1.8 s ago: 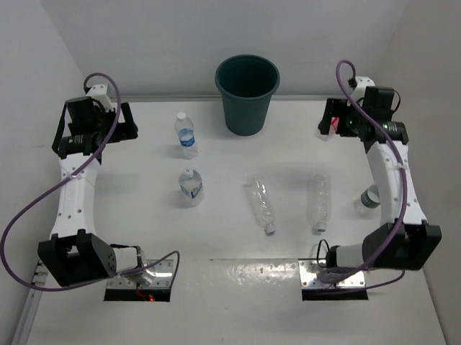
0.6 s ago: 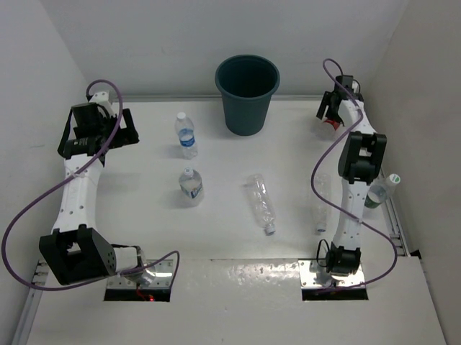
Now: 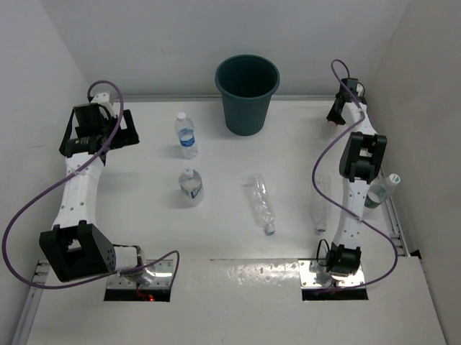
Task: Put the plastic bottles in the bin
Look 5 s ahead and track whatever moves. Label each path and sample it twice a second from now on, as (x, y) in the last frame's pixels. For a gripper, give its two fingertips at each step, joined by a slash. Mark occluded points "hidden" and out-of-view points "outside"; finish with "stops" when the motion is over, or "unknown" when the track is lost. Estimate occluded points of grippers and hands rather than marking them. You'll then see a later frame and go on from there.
red-capped bottle with red label: (334, 123) (329, 83) (287, 66) (248, 51) (244, 78) (239, 94) stops
wide bottle with blue-white label: (191, 187) (191, 187) (191, 187) (191, 187) (191, 187) (191, 187) (195, 185) (200, 184) (202, 181) (229, 86) (252, 64)
robot's left gripper: (111, 141)/(137, 136) (117, 139)/(142, 135) (114, 128)/(140, 127) (113, 128)/(141, 127) (136, 137)/(158, 150) (168, 171)/(177, 195) (185, 177)/(190, 198) (191, 167)/(200, 188) (199, 171)/(205, 186) (217, 94)/(227, 111) (244, 54)/(258, 66)
robot's right gripper: (332, 121)/(337, 123) (322, 85)/(331, 89) (287, 30)/(298, 29) (242, 58)/(251, 55) (242, 52)/(264, 46) (296, 51)/(323, 43) (319, 122)/(345, 120) (325, 123)/(351, 121) (327, 123)/(354, 122) (348, 122)/(382, 124) (356, 155)/(390, 160)

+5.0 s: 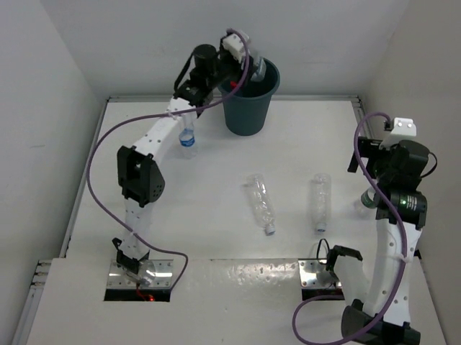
wide bottle with blue-white label: (253, 65) hidden (249, 102) stops
bottle with green label: (375, 194) (375, 194) (375, 194) (375, 194) (375, 194) hidden (303, 37) (252, 73) (244, 80) (237, 87) (237, 87)
bottle with blue label: (186, 135) (186, 135) (186, 135) (186, 135) (186, 135) (186, 135) (186, 135) (186, 135) (187, 134) (189, 134) (189, 87)
robot's left gripper: (244, 55)/(258, 66) (244, 64)/(263, 80) (226, 34)/(249, 56) (226, 52)/(247, 73) (215, 65)/(236, 84) (170, 65)/(195, 79) (143, 103)/(166, 110) (142, 126)/(165, 136) (165, 133)/(185, 144) (176, 112)/(195, 122) (186, 95)/(198, 101)
robot's right gripper: (356, 155)/(390, 160) (357, 178)/(392, 180) (362, 188)/(396, 194) (369, 196)/(400, 205) (362, 189)/(388, 195) (372, 141)/(386, 143) (302, 29)/(315, 27) (253, 64)/(269, 61) (261, 53)/(285, 47) (319, 122)/(346, 123) (337, 156)/(363, 161)

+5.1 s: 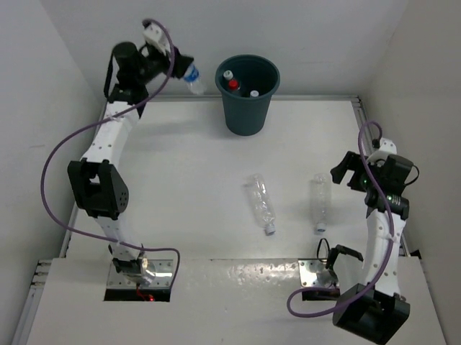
bottle with blue label: (189, 73) (236, 68) (245, 76) (240, 77) stops
clear unlabelled bottle: (321, 202) (321, 202) (321, 202) (321, 202) (321, 202) (321, 202) (321, 202) (321, 202) (321, 199) (315, 162) (296, 35)
robot's left gripper: (180, 49)/(194, 58) (227, 19)/(240, 32) (238, 53)/(257, 67) (206, 19)/(231, 38) (195, 82)/(214, 96) (186, 84)/(206, 95) (180, 88)/(200, 96) (174, 90)/(194, 98) stops
robot's right gripper: (332, 170)/(357, 176) (328, 192)/(354, 197) (324, 200)/(350, 197) (320, 188)/(340, 172) (327, 188)/(337, 166) (320, 168)/(338, 160) (319, 182)/(342, 181) (315, 183)/(336, 183) (316, 184)/(331, 184) (312, 152)/(325, 152) (301, 27)/(321, 20)

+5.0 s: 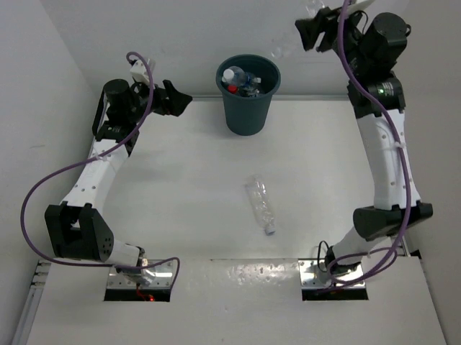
clear unlabelled bottle: (295, 32) (263, 65) (264, 81) (260, 85) stops
clear bottle with blue-white cap: (262, 203) (262, 203) (262, 203) (262, 203) (262, 203) (260, 203) (256, 201) (260, 164) (243, 65) (252, 61) (252, 65)
robot's left gripper: (171, 92)/(191, 97) (171, 94)/(191, 100) (187, 106)/(204, 123) (257, 156)/(248, 181) (274, 213)/(251, 220) (272, 219)/(249, 222) (267, 214)/(251, 217) (287, 167)/(274, 180) (243, 25)/(253, 43) (248, 37)/(259, 48) (245, 41)/(258, 53)
robot's right gripper: (299, 21)/(320, 13) (266, 50)/(281, 45) (256, 76)/(277, 67) (310, 46)/(338, 44) (346, 113)/(371, 121) (352, 117)/(375, 125) (353, 122)/(375, 129) (357, 121)/(376, 130) (354, 122)/(369, 133) (352, 125)/(366, 137) (350, 128)/(364, 140)

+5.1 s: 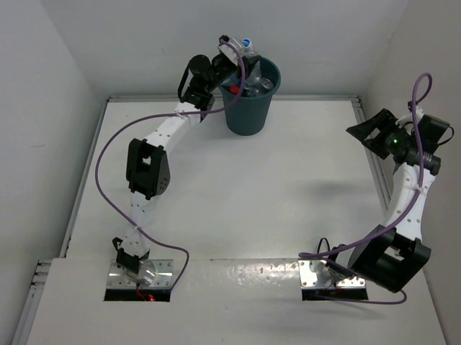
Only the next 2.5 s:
bottle with blue label: (232, 75) (231, 74) (228, 69) stops
clear bottle with blue-white cap: (251, 66) (252, 68) (252, 70) (259, 61) (255, 79) (252, 82)
robot's left gripper: (247, 43)/(259, 56) (248, 46)/(260, 59) (247, 49)/(260, 61) (256, 42)/(269, 55) (251, 52)/(270, 69) (196, 48)/(220, 64)
robot's right gripper: (349, 129)/(363, 141) (348, 132)/(362, 143) (344, 135)/(358, 147) (343, 137)/(356, 148) (338, 137)/(351, 149) (331, 138)/(346, 146)

